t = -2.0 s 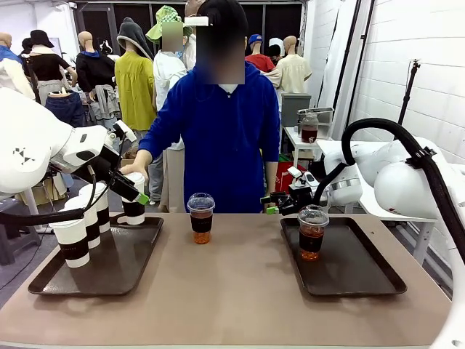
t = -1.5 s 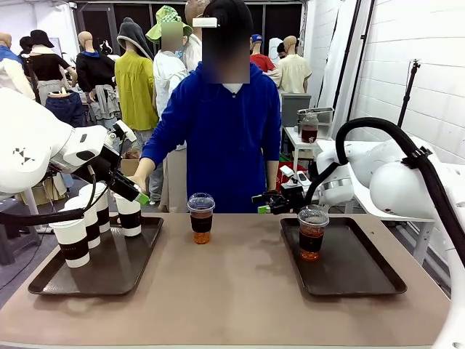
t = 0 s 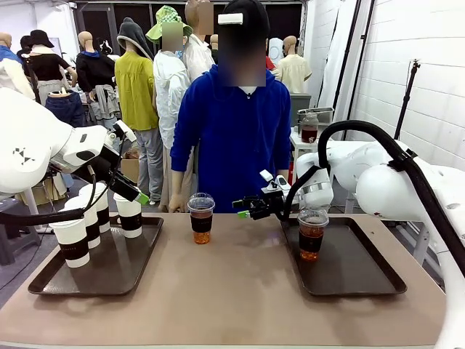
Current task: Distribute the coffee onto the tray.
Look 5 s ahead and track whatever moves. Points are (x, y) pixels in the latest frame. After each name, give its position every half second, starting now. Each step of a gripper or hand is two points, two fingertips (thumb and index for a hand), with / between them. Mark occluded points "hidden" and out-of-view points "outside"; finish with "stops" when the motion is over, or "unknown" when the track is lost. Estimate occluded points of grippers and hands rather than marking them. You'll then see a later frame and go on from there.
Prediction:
hand on the right: (276, 200)/(279, 208) (272, 202)/(275, 210) (267, 204)/(270, 212) (260, 203)/(262, 211) (257, 203)/(260, 211) (261, 204)/(264, 212) outside outside outside outside outside
robot's right gripper: (232, 206)/(237, 215) (228, 207)/(233, 216) (222, 205)/(224, 215) (213, 208)/(215, 217) (209, 212)/(211, 221) (206, 215)/(210, 223) (203, 217)/(208, 226) (196, 218)/(201, 227) (193, 219)/(198, 228) (190, 220)/(194, 227) (192, 217)/(196, 224)

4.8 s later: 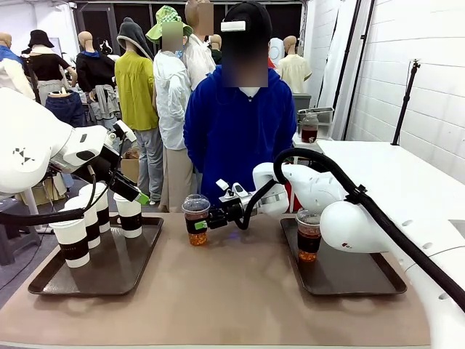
clear cup of iced coffee: (196, 220) (220, 197) (248, 179) (284, 183) (298, 193) (300, 203) (303, 211) (302, 214) stops
robot's right gripper: (190, 220)/(194, 227) (203, 201)/(207, 207) (241, 178)/(245, 183) (282, 184)/(283, 189) (294, 195)/(295, 200) (294, 205)/(294, 211) (299, 211)/(298, 218) (298, 213)/(297, 220) (297, 213)/(296, 221) (303, 212)/(302, 221) (314, 216)/(312, 224)

